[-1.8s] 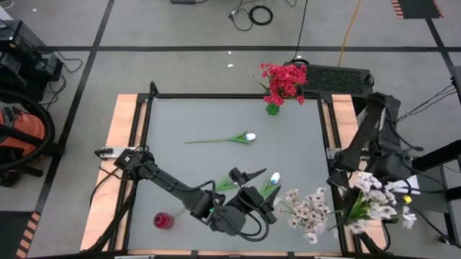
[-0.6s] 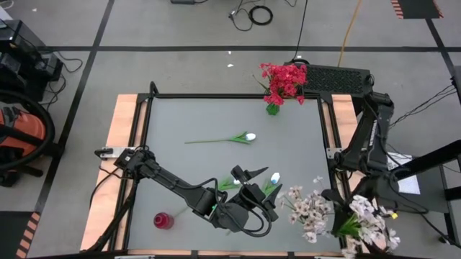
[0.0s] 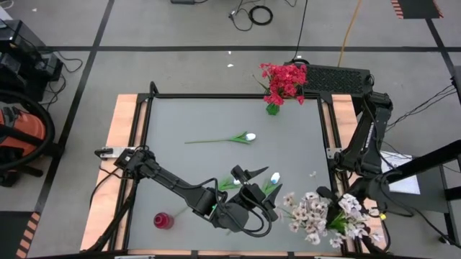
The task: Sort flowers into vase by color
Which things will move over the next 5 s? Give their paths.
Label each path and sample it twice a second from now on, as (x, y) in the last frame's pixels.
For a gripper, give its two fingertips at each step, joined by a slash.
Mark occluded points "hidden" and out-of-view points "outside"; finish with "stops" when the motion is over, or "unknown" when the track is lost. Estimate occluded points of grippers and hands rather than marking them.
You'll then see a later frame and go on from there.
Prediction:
white blossom bunch with green leaves: (346, 218) (336, 212) (333, 206) (332, 204) (337, 214) (338, 217) (338, 218) (337, 218) stops
robot's left gripper: (268, 167)/(282, 184) (270, 168)/(283, 185) (270, 169)/(283, 187) (270, 169)/(283, 187) (284, 175)/(294, 191) (290, 180)/(298, 199) (290, 185)/(298, 204) (274, 180)/(280, 201) (250, 144)/(255, 164) (235, 153)/(239, 172) (231, 171)/(235, 188)
robot's right gripper: (325, 230)/(325, 230) (321, 227)/(318, 224) (328, 229)/(319, 220) (350, 226)/(336, 217) (353, 228)/(340, 220) (373, 226)/(359, 218) (373, 210)/(358, 200) (340, 164)/(334, 150) (324, 140)/(325, 129) (277, 179)/(276, 170) (247, 157)/(246, 151)

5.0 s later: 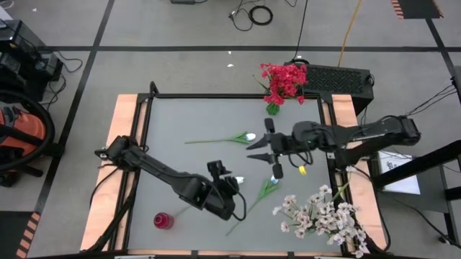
white tulip: (215, 192) (215, 192) (215, 192) (214, 188) (204, 178) (192, 188) (172, 200) (166, 202) (163, 201) (164, 201) (177, 204)
robot's left gripper: (231, 171)/(235, 188) (208, 180)/(212, 194) (210, 183)/(213, 194) (213, 189)/(213, 189) (200, 175)/(200, 175) (181, 185)/(181, 185) (173, 203)/(173, 203) (166, 204)/(166, 204) (164, 202)/(164, 202) (165, 201)/(165, 201) (166, 197)/(167, 211)
robot's right gripper: (247, 157)/(246, 151) (240, 161)/(239, 155) stops

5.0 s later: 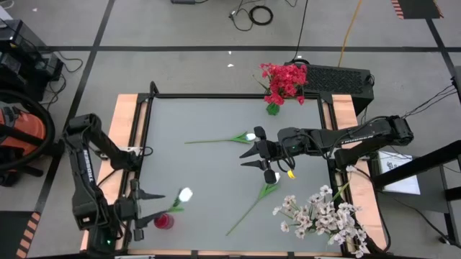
white tulip: (259, 199) (259, 199) (259, 199) (259, 199) (259, 199) (258, 199) (257, 198) (248, 178) (236, 151) (232, 145) (231, 143)
robot's left gripper: (166, 197)/(167, 211) (159, 150)/(165, 165) (184, 104)/(189, 116) (195, 121)/(197, 131) (195, 124)/(198, 134) (196, 126)/(198, 136) (195, 126)/(198, 136) (199, 136)/(200, 147) (196, 141)/(196, 156) (204, 139)/(205, 155) (205, 139)/(205, 149)
robot's right gripper: (240, 164)/(239, 158) (241, 164)/(239, 158) (243, 167)/(242, 161) (254, 189)/(252, 182) (253, 201)/(249, 194) (258, 203)/(254, 196) (260, 199)/(259, 197) (243, 184)/(243, 183) (236, 152)/(236, 152) (236, 142)/(236, 141) (236, 142)/(236, 142)

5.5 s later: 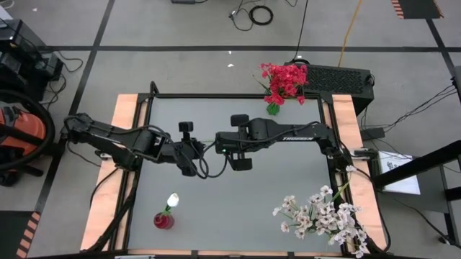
white tulip: (231, 143) (228, 140) (211, 127) (224, 147) (233, 160) (229, 164) (235, 160) (224, 151) (210, 146) (203, 144) (185, 142)
robot's left gripper: (205, 144)/(205, 145) (188, 144)/(188, 144) (166, 138)/(166, 139) (182, 142)/(182, 143) (194, 152)/(194, 152) (189, 154)/(189, 154) (195, 148)/(195, 148) (194, 139)/(193, 154) (208, 139)/(209, 157) (211, 145)/(211, 153) (197, 150)/(197, 150)
robot's right gripper: (236, 142)/(236, 142) (237, 143)/(237, 134) (259, 125)/(263, 112) (202, 149)/(205, 136) (203, 150)/(204, 145) (203, 156)/(204, 142) (205, 160)/(206, 151) (206, 148)/(206, 147) (206, 147)/(206, 147) (206, 147)/(206, 147) (216, 158)/(218, 151)

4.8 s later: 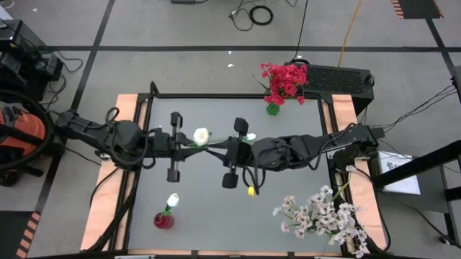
white tulip: (200, 143) (166, 142) (157, 162) (155, 188) (150, 202) (153, 209) (156, 224) (154, 237) (149, 233) stops
robot's left gripper: (209, 147)/(209, 148) (165, 154)/(164, 154) (165, 176)/(165, 176) (157, 201)/(157, 201) (154, 212)/(154, 213) (156, 212)/(156, 212) (157, 214)/(155, 226) (152, 212)/(146, 232) (144, 191)/(138, 212) (148, 169)/(148, 186) (163, 150)/(164, 165)
robot's right gripper: (207, 149)/(208, 146) (227, 173)/(229, 163) (227, 180)/(228, 171) (226, 180)/(228, 170) (225, 180)/(226, 170) (225, 180)/(226, 170) (224, 174)/(225, 164) (218, 152)/(220, 144) (216, 138)/(218, 131) (216, 137)/(218, 129) (220, 137)/(222, 128)

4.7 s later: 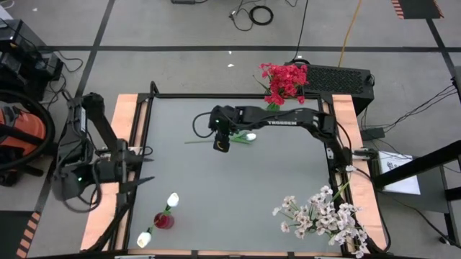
white tulip: (227, 140) (227, 140) (227, 140) (227, 140) (227, 140) (225, 142) (218, 144) (220, 147) (224, 154) stops
robot's left gripper: (155, 161)/(155, 178) (165, 147)/(167, 162) (168, 144)/(171, 158) (169, 143)/(172, 156) (170, 144)/(172, 158) (170, 144)/(172, 158) (174, 141)/(176, 156) (188, 140)/(188, 154) (201, 147)/(201, 160) (211, 156)/(209, 169) (214, 153)/(213, 164)
robot's right gripper: (215, 136)/(218, 127) (221, 134)/(223, 126) (224, 135)/(226, 127) (225, 142)/(226, 134) (228, 140)/(228, 133) (232, 142)/(232, 141) (220, 143)/(220, 143) (221, 148)/(221, 147) (226, 156)/(226, 156) stops

